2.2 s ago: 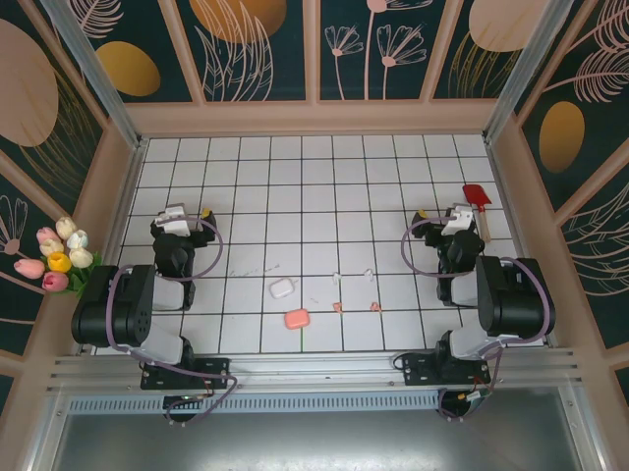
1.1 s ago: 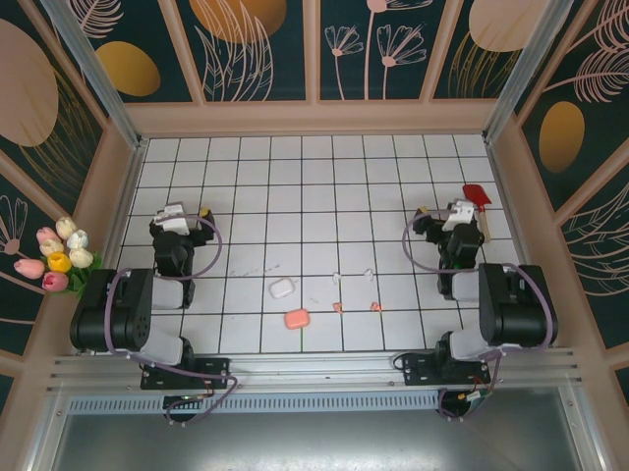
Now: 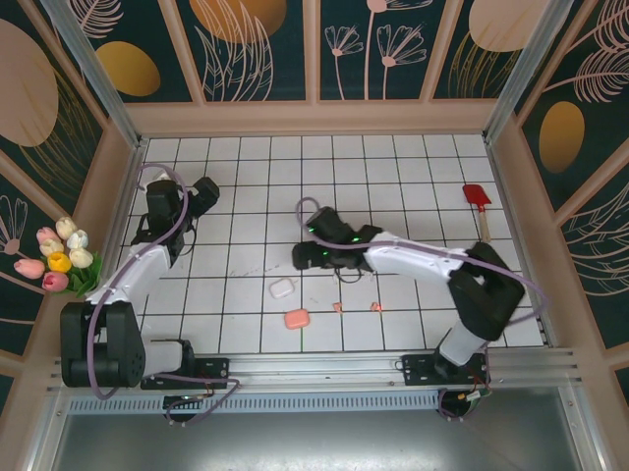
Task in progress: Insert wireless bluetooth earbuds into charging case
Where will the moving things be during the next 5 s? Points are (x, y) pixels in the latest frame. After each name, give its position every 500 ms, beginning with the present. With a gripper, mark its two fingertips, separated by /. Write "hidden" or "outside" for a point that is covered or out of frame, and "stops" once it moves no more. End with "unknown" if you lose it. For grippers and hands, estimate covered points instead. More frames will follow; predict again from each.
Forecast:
robot's left gripper: (183, 203)/(207, 183) (181, 201)/(206, 180) (179, 200)/(205, 180) (180, 200)/(206, 180) (180, 200)/(206, 180) (182, 200)/(208, 180) (192, 203)/(216, 182) (200, 202)/(221, 181) (207, 201)/(227, 180) (209, 201)/(228, 179) (219, 200)/(237, 179)
robot's right gripper: (299, 258)/(327, 254) (267, 282)/(295, 272) (266, 292)/(292, 280) (269, 292)/(294, 280) (273, 290)/(293, 280) (289, 254)/(308, 250) (315, 226)/(335, 228) (316, 224)/(339, 227) (316, 225)/(339, 228) (318, 225)/(337, 228) (313, 222)/(332, 226)

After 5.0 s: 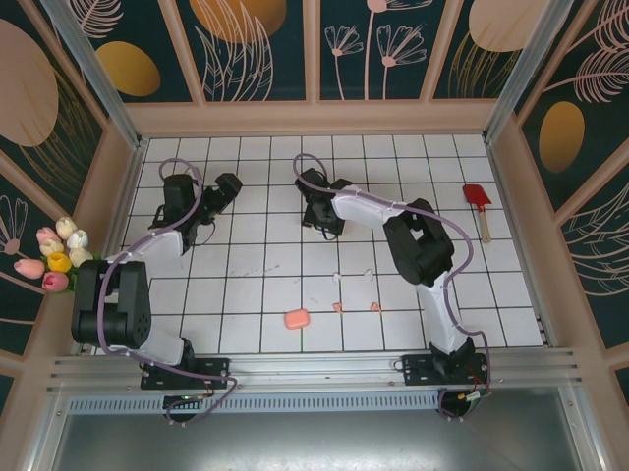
white earbud charging case: hidden (322, 208) (317, 204) (312, 201) (306, 198) (302, 199) (301, 200) (302, 200) (311, 203) (320, 207) (323, 210)
robot's left gripper: (220, 200)/(237, 180) (250, 212)/(265, 199) (281, 222)/(295, 214) (291, 211)/(303, 206) (296, 208)/(307, 203) (298, 204)/(308, 200) (300, 200)/(307, 197) (303, 199)/(307, 197) (307, 203)/(311, 201) (324, 205)/(328, 205) (326, 209)/(329, 209)
robot's right gripper: (313, 222)/(332, 226) (317, 203)/(333, 212) (309, 193)/(323, 205) (304, 190)/(317, 204) (301, 186)/(313, 200) (296, 189)/(309, 202) (295, 190)/(308, 204) (296, 191)/(309, 205) (325, 169)/(341, 191) (355, 198)/(373, 206) (344, 201)/(359, 212)

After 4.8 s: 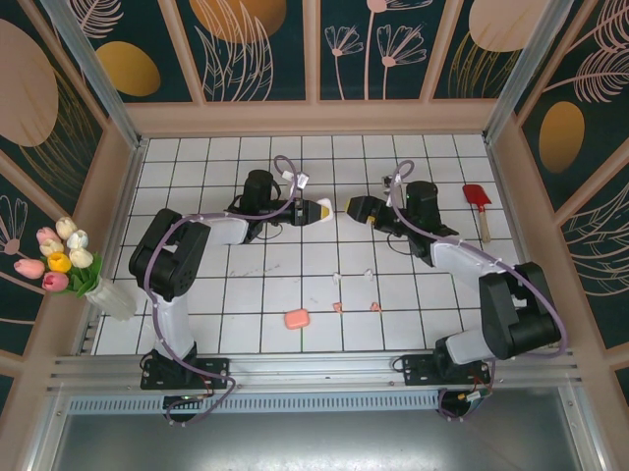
robot's left gripper: (326, 210)/(329, 210) (323, 209)/(327, 209) (320, 200)/(324, 201) stops
robot's right gripper: (346, 205)/(361, 209) (330, 189)/(342, 210) (320, 188)/(331, 213) (312, 184)/(322, 208) (314, 188)/(320, 205) stops

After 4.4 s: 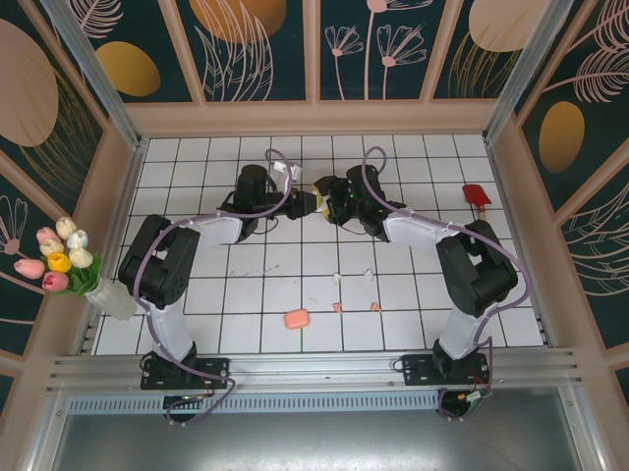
robot's left gripper: (318, 197)/(323, 198) (319, 197)/(324, 199) (320, 198)/(324, 199) (323, 200)/(326, 201) (325, 203)/(328, 204) stops
robot's right gripper: (315, 187)/(322, 203) (316, 187)/(322, 203) (316, 187)/(322, 204) (342, 172)/(351, 197) (351, 191)/(369, 196) (334, 205)/(350, 205) (329, 205)/(345, 206) (338, 206)/(352, 208) (345, 211)/(355, 211) (343, 215)/(349, 214) (338, 208)/(343, 208)

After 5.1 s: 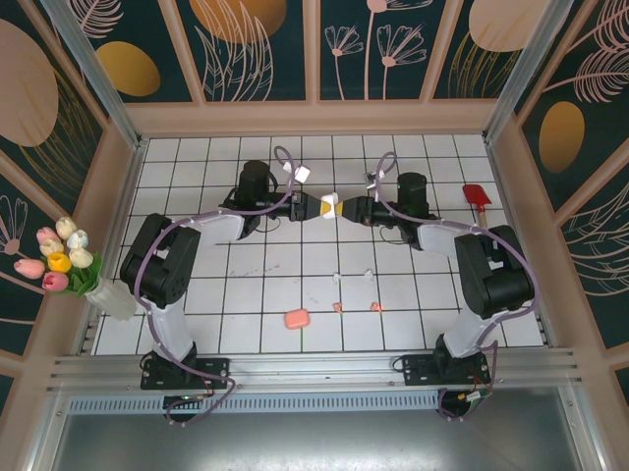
white earbud charging case: (329, 205) (329, 205) (329, 205) (329, 205) (330, 200) (333, 190) (338, 193) (337, 202) (332, 206) (328, 209) (327, 209)
robot's left gripper: (329, 205)/(331, 206) (329, 204)/(331, 205) (329, 204)/(331, 205) (329, 204)/(331, 204) (325, 197)/(332, 200) (311, 177)/(328, 186) (291, 166)/(315, 181) (309, 177)/(322, 191) (318, 197)/(324, 204) (322, 208)/(326, 214) (324, 211)/(327, 216)
robot's right gripper: (336, 209)/(341, 209) (336, 208)/(339, 209) (335, 208)/(337, 208) (335, 209)/(336, 209) (335, 206)/(335, 206) (342, 193)/(342, 193) (349, 193)/(350, 193) (349, 201)/(349, 201) (340, 205)/(340, 205) (337, 207)/(337, 207) (335, 209)/(336, 208)

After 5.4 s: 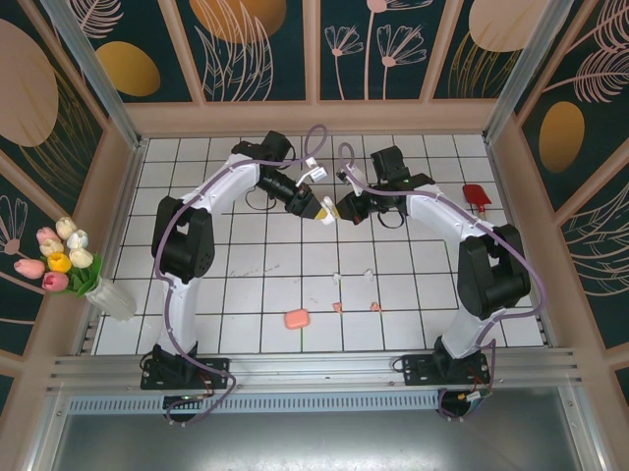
white earbud charging case: (327, 211) (327, 212) (328, 215) (314, 197) (301, 186) (293, 185) (284, 185) (280, 185) stops
robot's left gripper: (324, 213)/(326, 216) (324, 215)/(326, 217) (324, 217)/(326, 219) (312, 186)/(315, 190) (299, 184)/(304, 189) (284, 175)/(290, 180) (280, 186)/(287, 190) (279, 191)/(286, 195) stops
robot's right gripper: (335, 209)/(335, 209) (335, 210)/(335, 210) (355, 197)/(366, 190) (367, 220)/(381, 223) (381, 228)/(395, 234) (363, 232)/(378, 237) (334, 251)/(349, 255) (328, 267)/(344, 271) (329, 271)/(345, 274) stops

